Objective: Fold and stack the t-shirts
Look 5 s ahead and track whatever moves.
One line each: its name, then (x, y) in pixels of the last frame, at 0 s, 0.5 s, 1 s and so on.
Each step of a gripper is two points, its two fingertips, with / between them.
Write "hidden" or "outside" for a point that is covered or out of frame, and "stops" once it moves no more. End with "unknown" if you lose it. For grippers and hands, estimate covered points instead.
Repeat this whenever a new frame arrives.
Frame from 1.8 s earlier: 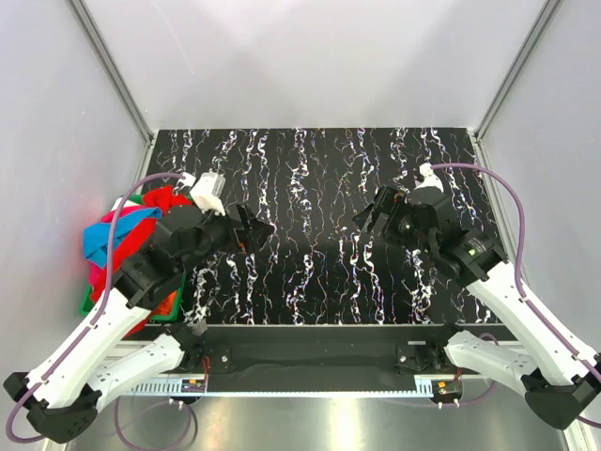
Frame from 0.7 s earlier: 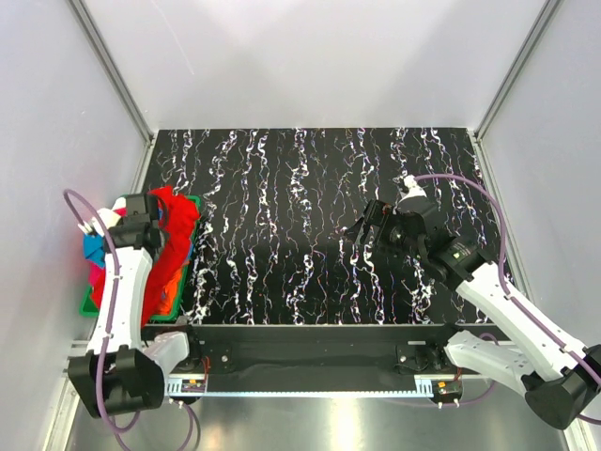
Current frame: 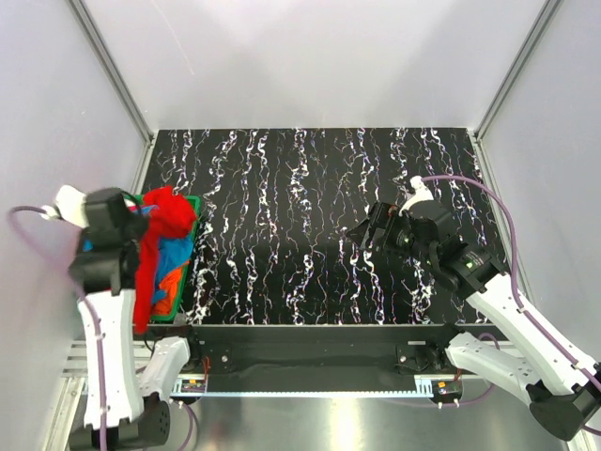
red t-shirt: (147, 243) (241, 240) (303, 238) (275, 237) (274, 235) (287, 209) (309, 214) (320, 213) (319, 202) (316, 234) (335, 215)
robot's left gripper: (136, 217)/(136, 217) (251, 108)/(251, 108) (253, 224)/(253, 224) (224, 196)/(224, 196) (231, 195)/(231, 195) (232, 147)/(232, 147) (252, 201)/(252, 201) (250, 146)/(250, 146) (232, 163)/(232, 163) (257, 147)/(257, 147) (282, 182)/(293, 181)
robot's right gripper: (349, 234)/(375, 240) (350, 234)/(377, 239) (354, 242)/(377, 251) (331, 267)/(345, 272) (299, 266)/(312, 268) (357, 191)/(357, 191) (385, 230)/(385, 230) (398, 192)/(398, 192) (422, 202)/(422, 202) (397, 197)/(397, 197) (405, 201)/(415, 203)

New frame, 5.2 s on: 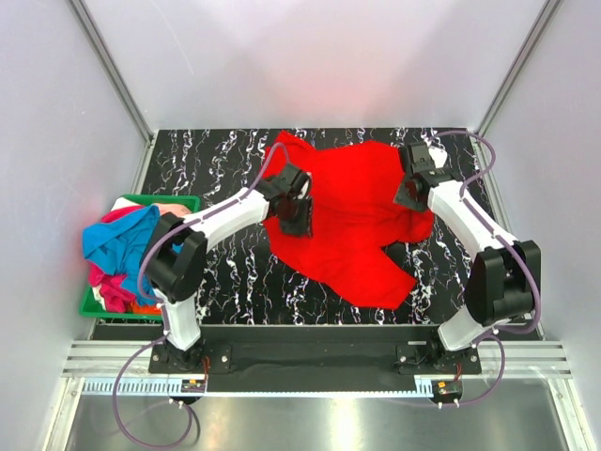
red t-shirt: (341, 214) (335, 206) (329, 201) (329, 201) (333, 201) (335, 202) (338, 206) (341, 207) (340, 204) (338, 200) (336, 196)
robot's left gripper: (302, 236)/(310, 236) (263, 227)/(271, 224) (280, 218)/(294, 217) (287, 285)/(304, 285) (295, 280)/(295, 280) (260, 230)/(260, 230) (269, 250)/(278, 251) (251, 236)/(260, 235) (253, 195)/(264, 193) (250, 224)/(262, 223) (256, 281)/(265, 279)
robot's right gripper: (404, 204)/(413, 207) (412, 221)/(420, 225) (402, 229)/(408, 232) (399, 249)/(405, 255) (420, 252)/(420, 252) (445, 228)/(445, 228) (430, 245)/(435, 247) (406, 230)/(412, 233) (395, 214)/(400, 217) (391, 203)/(397, 206) (394, 209)/(400, 212)

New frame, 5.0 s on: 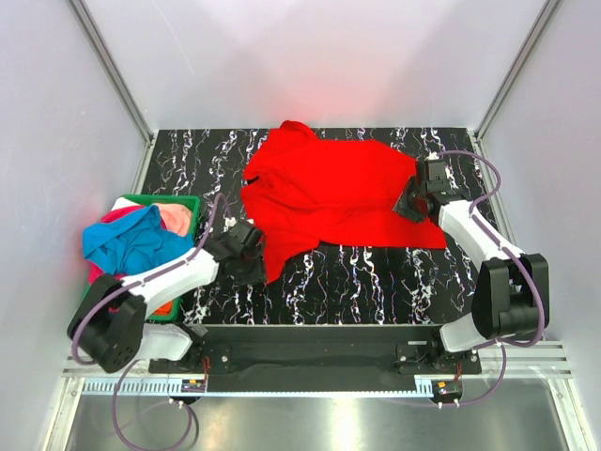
red t-shirt: (336, 195) (336, 195) (337, 195) (338, 196) (338, 196) (337, 194) (335, 181) (346, 207) (334, 259) (317, 227) (295, 189)
robot's left gripper: (257, 281)/(266, 279) (267, 277)/(269, 276) (267, 253)/(267, 253) (267, 248)/(267, 248) (268, 245)/(268, 245) (268, 243)/(268, 243) (257, 163)/(257, 163) (175, 169)/(175, 169) (207, 118)/(207, 118) (212, 76)/(212, 76) (165, 110)/(165, 110)
robot's right gripper: (394, 210)/(400, 213) (396, 216)/(402, 220) (442, 237)/(446, 244) (441, 246)/(445, 252) (446, 246)/(446, 246) (450, 240)/(450, 240) (479, 173)/(479, 173) (555, 184)/(555, 184) (492, 148)/(492, 148) (484, 101)/(484, 101) (507, 136)/(507, 136)

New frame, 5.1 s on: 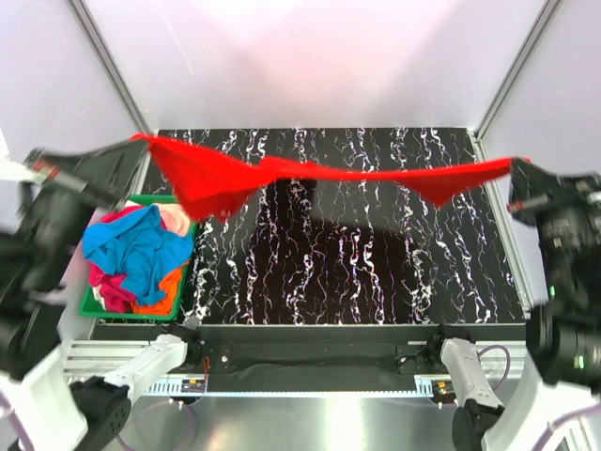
red t-shirt: (288, 179) (303, 246) (345, 263) (342, 244) (342, 238) (343, 244) (345, 253) stops
robot's left gripper: (143, 134)/(143, 134) (109, 104)/(109, 104) (251, 111)/(251, 111) (265, 135)/(265, 135) (262, 140)/(262, 140) (255, 166)/(255, 166) (260, 222)/(260, 222) (258, 231)/(258, 231) (260, 236)/(260, 236) (265, 245)/(265, 245) (259, 249)/(259, 249)
robot's right gripper: (520, 156)/(520, 156) (533, 141)/(533, 141) (456, 158)/(456, 158) (429, 158)/(429, 158) (429, 157)/(429, 157) (435, 175)/(435, 175) (437, 192)/(437, 192) (439, 196)/(439, 196) (438, 201)/(438, 201) (440, 205)/(440, 205) (442, 204)/(442, 204)

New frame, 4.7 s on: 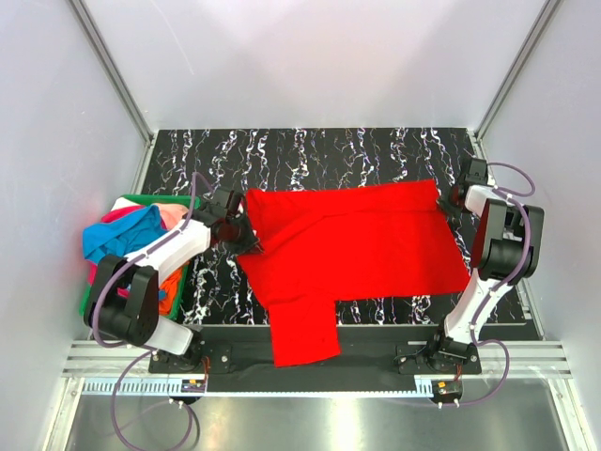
robot's left gripper: (262, 250)/(262, 250) (258, 239)/(258, 239) (247, 233)/(247, 233) (250, 245)/(259, 241) (248, 194)/(260, 189) (255, 194)/(259, 193) (248, 181)/(248, 181) (243, 182)/(243, 182) (239, 191)/(239, 191) (240, 197)/(240, 197) (240, 197)/(240, 197)
robot's right gripper: (440, 210)/(440, 210) (442, 202)/(442, 202) (442, 202)/(442, 202) (437, 206)/(440, 209) (427, 177)/(433, 183) (427, 183)/(429, 185) (436, 181)/(436, 181) (413, 171)/(419, 178) (303, 203)/(311, 210) (273, 226)/(283, 233) (264, 234)/(273, 240)

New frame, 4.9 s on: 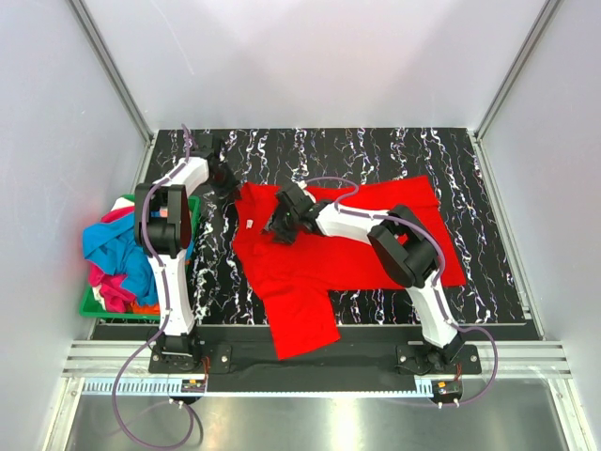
red t-shirt: (341, 246) (341, 247) (341, 248) (341, 248) (341, 248) (340, 248) (337, 245) (336, 228) stops
robot's left gripper: (240, 197)/(240, 197) (239, 197)/(239, 197) (239, 197)/(239, 197) (238, 197)/(238, 197) (233, 191)/(236, 189) (256, 187)/(258, 186) (246, 195)/(248, 194) (253, 171)/(257, 169) (257, 172)/(265, 169) (260, 199)/(267, 197) (270, 228)/(279, 227)
robot's right gripper: (263, 233)/(273, 240) (273, 235)/(273, 235) (284, 240)/(284, 240) (287, 246)/(287, 246) (284, 245)/(293, 247) (359, 194)/(364, 197) (413, 191)/(415, 193) (419, 175)/(420, 177) (413, 168)/(418, 174) (403, 180)/(408, 186) (362, 195)/(368, 200)

